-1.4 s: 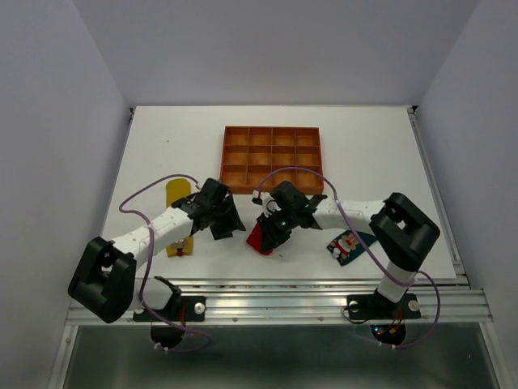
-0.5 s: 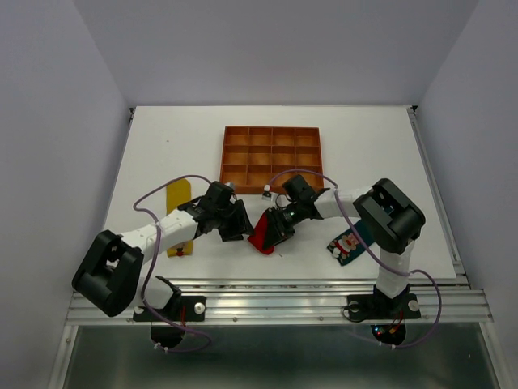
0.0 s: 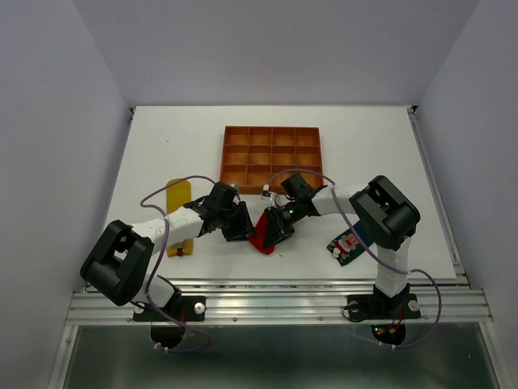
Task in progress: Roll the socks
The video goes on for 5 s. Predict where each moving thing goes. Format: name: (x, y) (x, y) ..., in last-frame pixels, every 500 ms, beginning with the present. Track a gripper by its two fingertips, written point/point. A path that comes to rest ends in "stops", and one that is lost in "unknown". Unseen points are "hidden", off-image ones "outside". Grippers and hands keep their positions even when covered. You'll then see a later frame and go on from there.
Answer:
red sock: (266, 231) (266, 230) (266, 229) (266, 229) (266, 228) (266, 227) (266, 227) (264, 227) (260, 229) (253, 229) (249, 229)
robot's left gripper: (248, 238)/(257, 235) (255, 236)/(255, 236) (255, 234)/(255, 234) (256, 234)/(256, 234) (256, 234)/(256, 234) (256, 235)/(256, 235) (256, 234)/(256, 234) (248, 234)/(257, 231) (237, 229)/(247, 225) (233, 229)/(243, 224) (230, 240)/(241, 236)
robot's right gripper: (263, 247)/(265, 247) (263, 245)/(267, 245) (258, 235)/(271, 227) (258, 242)/(270, 228) (257, 254)/(266, 238) (260, 253)/(269, 238) (265, 245)/(268, 239) (263, 243)/(265, 240) (259, 245)/(261, 244) (253, 244)/(254, 243) (250, 240)/(251, 240)

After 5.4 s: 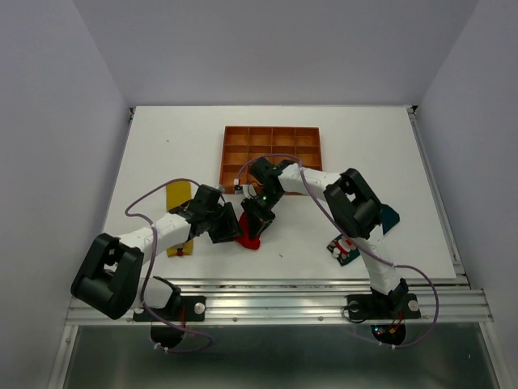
robot's left gripper: (234, 238)/(244, 234) (241, 233)/(242, 232) (242, 229)/(243, 229) (242, 230)/(243, 229) (242, 230)/(243, 230) (243, 230)/(244, 230) (244, 230)/(245, 230) (244, 230)/(245, 230) (243, 230)/(246, 229) (236, 232)/(243, 229) (231, 228)/(238, 225)
robot's right gripper: (251, 240)/(252, 240) (251, 238)/(254, 237) (252, 228)/(261, 221) (244, 238)/(252, 225) (246, 242)/(252, 230) (248, 243)/(254, 230) (247, 246)/(253, 233) (249, 243)/(255, 232) (252, 236)/(255, 231) (250, 244)/(253, 239) (255, 246)/(258, 244)

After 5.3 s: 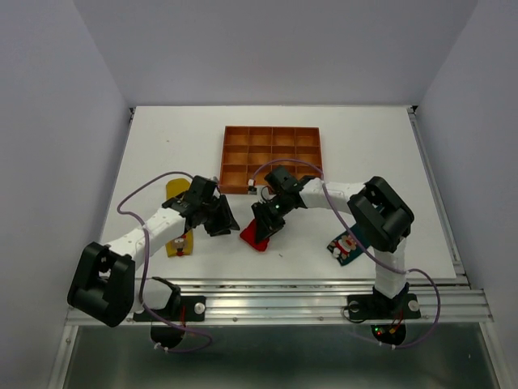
robot's left gripper: (231, 231)/(239, 228) (236, 231)/(244, 228) (238, 233)/(247, 229) (244, 231)/(246, 230) stops
robot's right gripper: (254, 243)/(257, 242) (253, 240)/(256, 240) (254, 239)/(257, 239) (255, 238)/(258, 238) (256, 229)/(264, 227) (250, 228)/(258, 221) (255, 236)/(263, 228) (251, 237)/(259, 227) (250, 239)/(257, 229) (251, 243)/(258, 234) (256, 236)/(258, 233)

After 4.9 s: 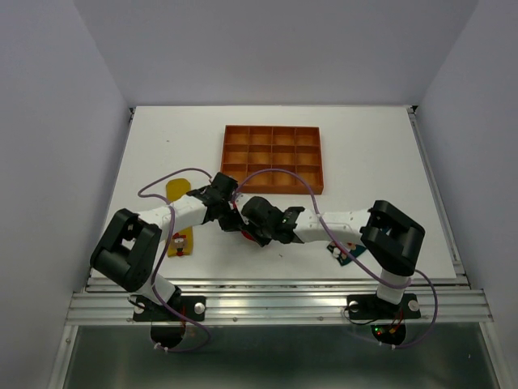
robot's left gripper: (246, 229)/(246, 229) (239, 231)/(248, 227) (229, 226)/(238, 223) (232, 226)/(242, 222) (240, 224)/(250, 221) (243, 228)/(253, 225) (247, 227)/(256, 224) stops
robot's right gripper: (255, 237)/(258, 233) (253, 240)/(256, 237) (255, 239)/(257, 237) (259, 237)/(261, 236) (261, 233)/(263, 234) (261, 230)/(264, 231) (263, 228)/(268, 229) (270, 220)/(280, 218) (257, 231)/(266, 220) stops

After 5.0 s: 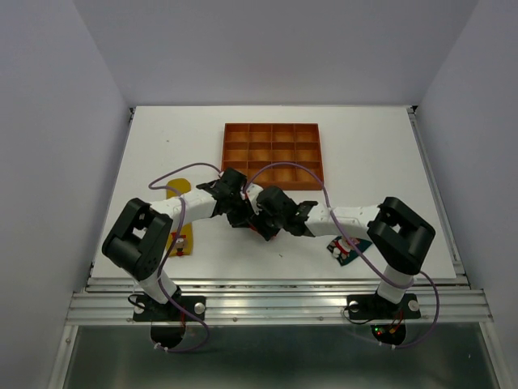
red sock: (263, 226) (261, 226) (261, 226) (260, 223) (269, 218) (288, 195) (311, 169) (316, 161) (315, 167) (318, 159) (317, 158)
robot's left gripper: (250, 226)/(258, 223) (247, 224)/(254, 221) (241, 222)/(250, 218) (234, 215)/(243, 211) (229, 210)/(238, 206) (227, 211)/(236, 207) (229, 207)/(238, 203) (228, 196)/(237, 192) (225, 197)/(234, 192) (225, 194)/(233, 189) (225, 188)/(233, 184)
robot's right gripper: (258, 230)/(267, 219) (257, 227)/(264, 219) (257, 228)/(264, 221) (256, 226)/(263, 220) (261, 222)/(268, 218) (281, 197)/(288, 195) (311, 164)/(319, 163) (316, 161)/(323, 159) (312, 169)/(319, 165) (315, 158)/(322, 155) (319, 154)/(326, 150)

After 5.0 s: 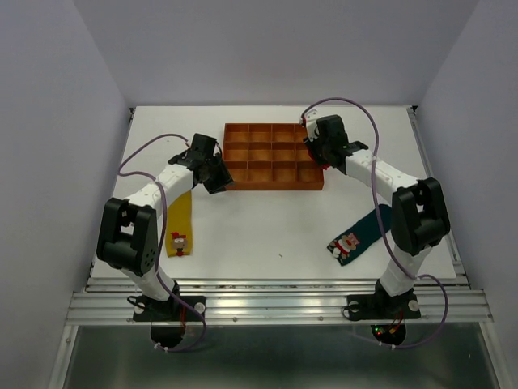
red sock: (317, 158) (312, 169) (311, 171) stops
robot's right gripper: (319, 155)/(325, 151) (311, 166)/(318, 162) (308, 171)/(314, 167) (304, 173)/(310, 170) (303, 175)/(309, 171) (303, 176)/(310, 171) (303, 176)/(313, 170) (305, 171)/(313, 167) (306, 168)/(308, 167) (305, 170)/(307, 169) (307, 145)/(331, 138)

